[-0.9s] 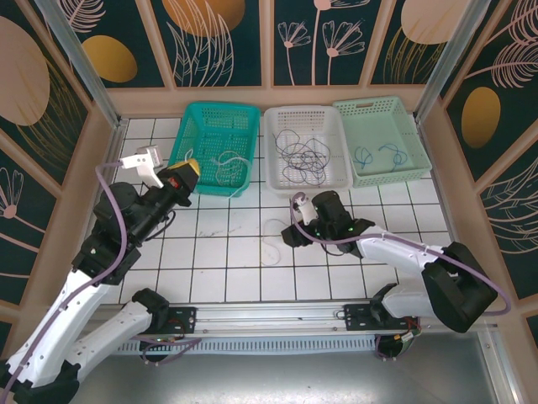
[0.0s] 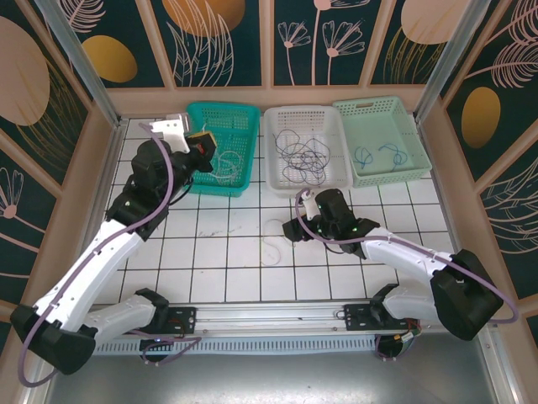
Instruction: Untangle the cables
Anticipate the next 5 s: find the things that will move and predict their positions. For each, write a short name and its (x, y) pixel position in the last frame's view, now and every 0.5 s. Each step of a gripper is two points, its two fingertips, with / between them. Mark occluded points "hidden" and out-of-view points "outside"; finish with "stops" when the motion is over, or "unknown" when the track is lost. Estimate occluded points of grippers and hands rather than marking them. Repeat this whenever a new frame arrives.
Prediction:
white cable: (212, 160) (210, 156) (220, 162) (227, 166) stops
white cable: (272, 242) (272, 242) (272, 242) (272, 242) (272, 242) (272, 242) (272, 242) (272, 241) (271, 227) (267, 191) (226, 152)
robot's left gripper: (210, 134)/(210, 134) (208, 117)/(208, 117) (219, 128)/(219, 128) (214, 140)/(231, 132) (202, 144)/(224, 135) (193, 173)/(216, 165) (194, 185)/(217, 176) (193, 184)/(216, 175) (201, 183)/(221, 177) (193, 185)/(212, 179) (187, 197)/(206, 188)
robot's right gripper: (285, 226)/(299, 218) (286, 226)/(301, 219) (287, 225)/(302, 218) (288, 226)/(304, 220) (284, 228)/(299, 223) (288, 234)/(303, 231) (283, 242)/(295, 235) (285, 245)/(289, 242) (283, 224)/(283, 224) (271, 183)/(272, 183) (237, 143)/(238, 143)

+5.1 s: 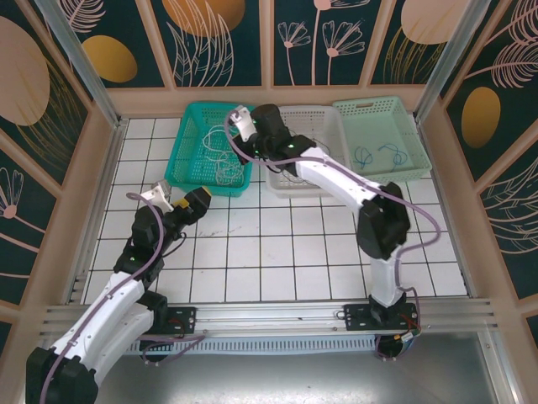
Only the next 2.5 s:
white cable: (218, 144) (222, 152) (226, 160) (230, 167) stops
robot's left gripper: (188, 199)/(206, 189) (184, 203)/(202, 192) (167, 201)/(192, 188) (142, 196)/(173, 188) (144, 194)/(175, 189) (143, 186)/(173, 181)
robot's right gripper: (233, 141)/(233, 141) (225, 158)/(236, 150) (274, 151)/(295, 139) (360, 177)/(385, 179) (364, 183)/(387, 186) (362, 181)/(390, 184)

